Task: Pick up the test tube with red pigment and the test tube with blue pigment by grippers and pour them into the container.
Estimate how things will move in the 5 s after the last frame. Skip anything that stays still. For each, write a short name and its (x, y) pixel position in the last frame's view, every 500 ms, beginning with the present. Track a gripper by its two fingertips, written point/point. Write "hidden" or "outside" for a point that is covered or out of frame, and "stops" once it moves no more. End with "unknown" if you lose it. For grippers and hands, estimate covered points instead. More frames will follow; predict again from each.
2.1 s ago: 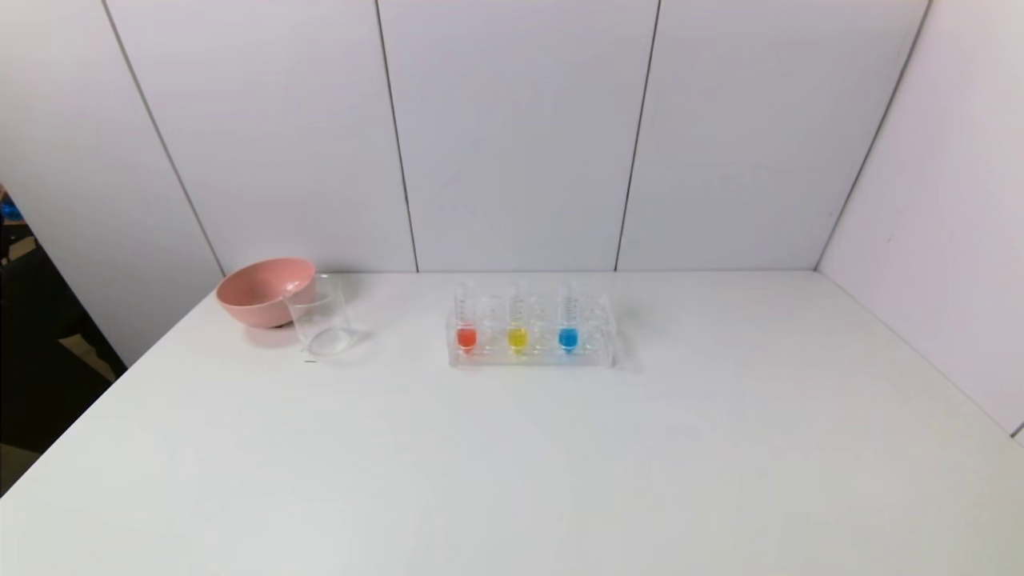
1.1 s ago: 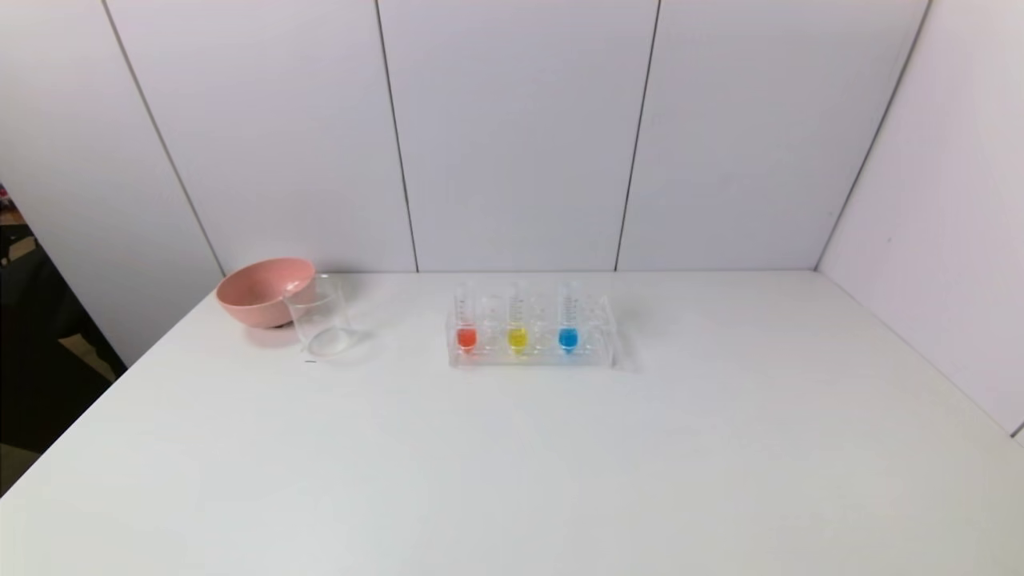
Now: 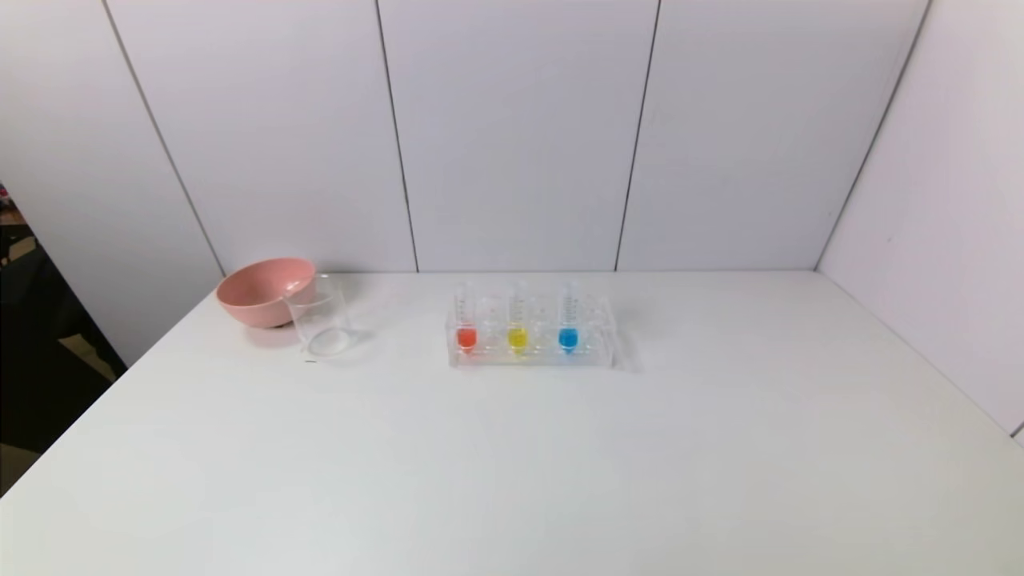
robot's left gripper: outside outside outside/(98, 179) (156, 187)/(236, 192) (235, 202)/(301, 206) (300, 211)/(356, 220) (348, 239)/(390, 257) (385, 254)/(422, 283) (410, 268)/(440, 300) (432, 275)/(450, 314) (443, 271)/(460, 309)

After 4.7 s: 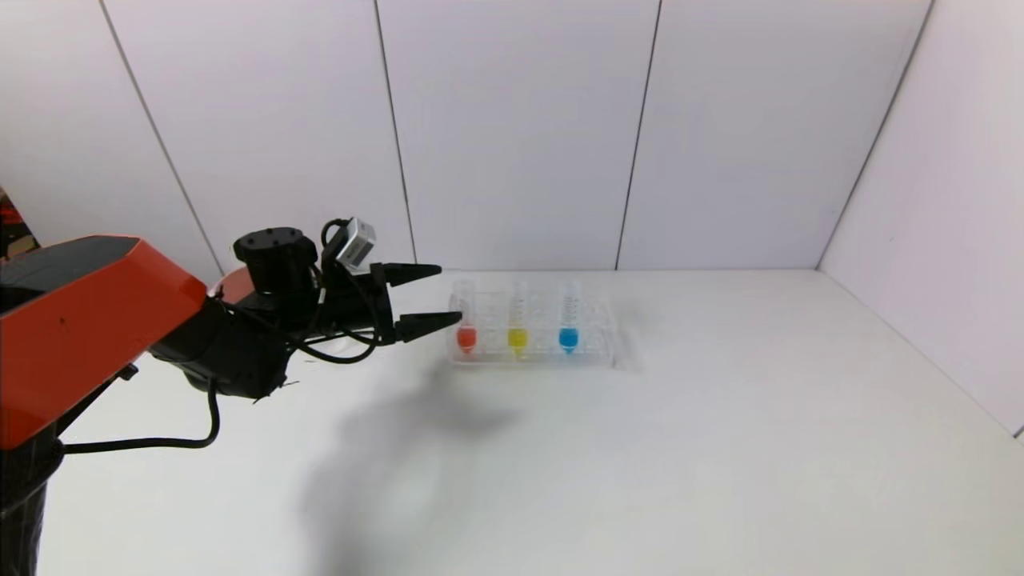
test tube with red pigment: (466, 317) (466, 317) (466, 317) (466, 317) (466, 317) (466, 317) (466, 317) (464, 298) (459, 274) (452, 250) (427, 233)
robot's left gripper: (437, 273)/(454, 312) (450, 275)/(467, 311) (460, 277)/(477, 309) (463, 280)/(479, 312) (469, 284)/(485, 314) (476, 295)/(482, 307) (477, 298)/(481, 305) (477, 279)/(481, 286) (472, 253)/(476, 260) (466, 228)/(470, 234) (442, 205)/(450, 210)

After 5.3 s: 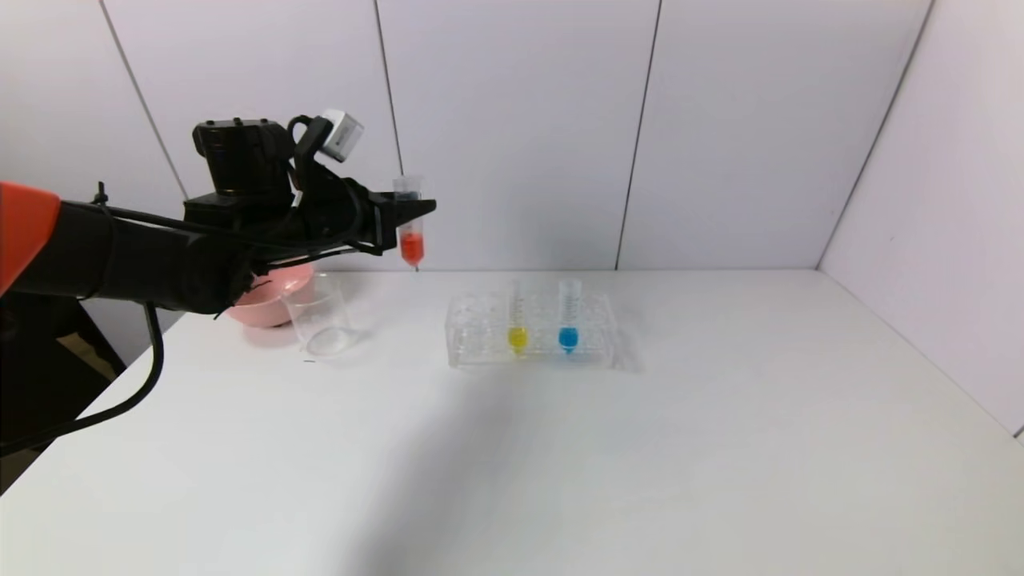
test tube with red pigment: (410, 222) (370, 218) (331, 214) (284, 217) (245, 221) (230, 224) (216, 227) (195, 226) stops
robot's left gripper: (419, 199)/(429, 204) (377, 192)/(392, 195) (336, 192)/(351, 194) (290, 195)/(305, 197) (248, 200)/(263, 200) (234, 200)/(249, 200) (215, 206)/(231, 206) (195, 207)/(211, 206) stops

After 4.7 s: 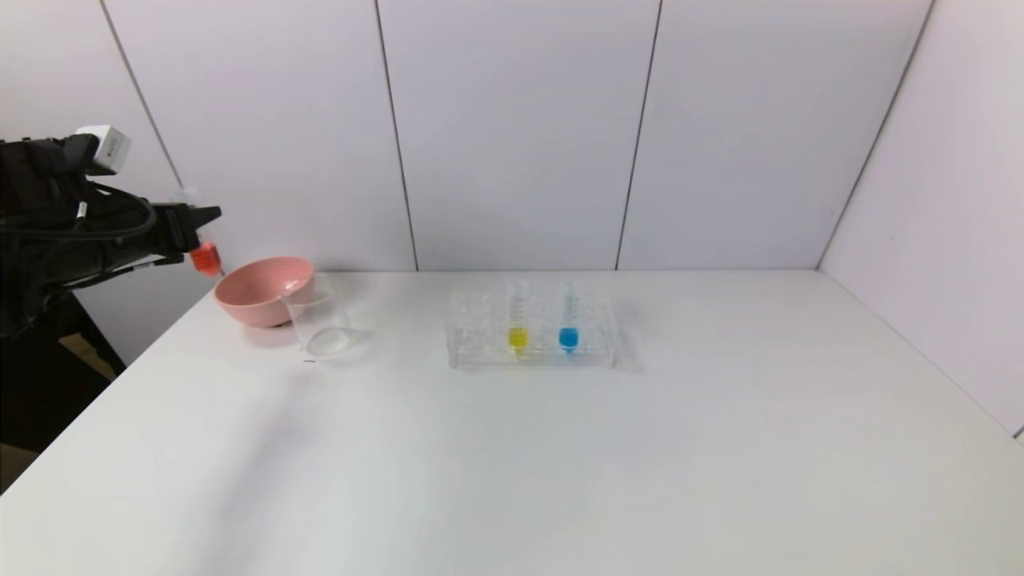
test tube with red pigment: (195, 232) (194, 229) (198, 233) (200, 243) (200, 253) (205, 262) stops
robot's left gripper: (195, 212)/(211, 211) (195, 209)/(210, 208) (196, 205)/(210, 205) (211, 223)/(223, 227) (215, 233)/(225, 241) (224, 246)/(230, 258) (231, 249)/(235, 262) (236, 255)/(238, 269) (240, 258)/(242, 272) (235, 258)/(237, 272) (230, 251)/(232, 265)

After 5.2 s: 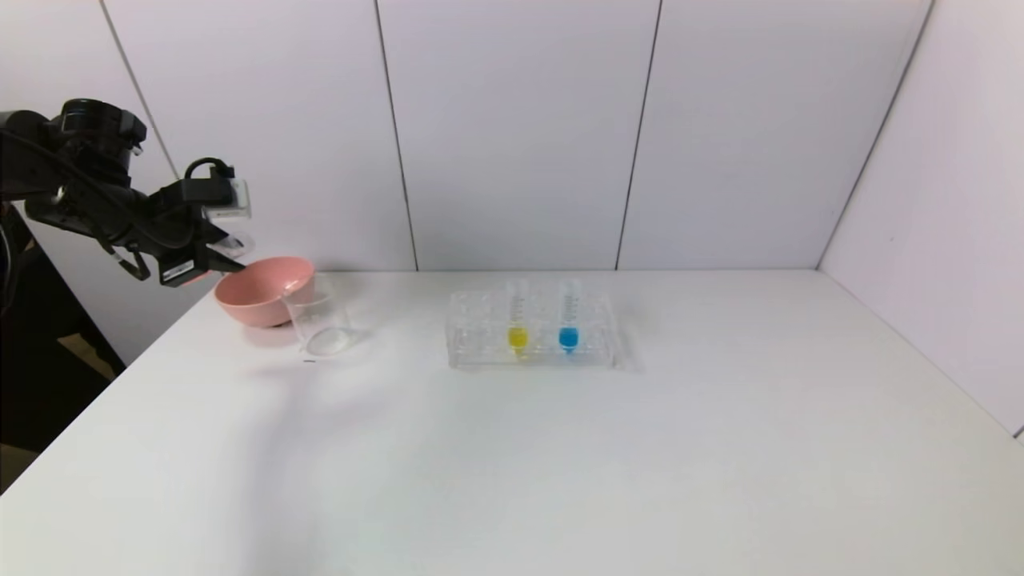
test tube with red pigment: (214, 261) (220, 262) (225, 265) (228, 267) (229, 267) (232, 271) (232, 274) (234, 277) (236, 278) (240, 279) (244, 280)
robot's left gripper: (234, 249)/(237, 263) (242, 250)/(243, 265) (252, 252)/(253, 267) (253, 257)/(255, 272) (252, 258)/(253, 273) (252, 263)/(253, 278) (256, 267)/(257, 281) stops

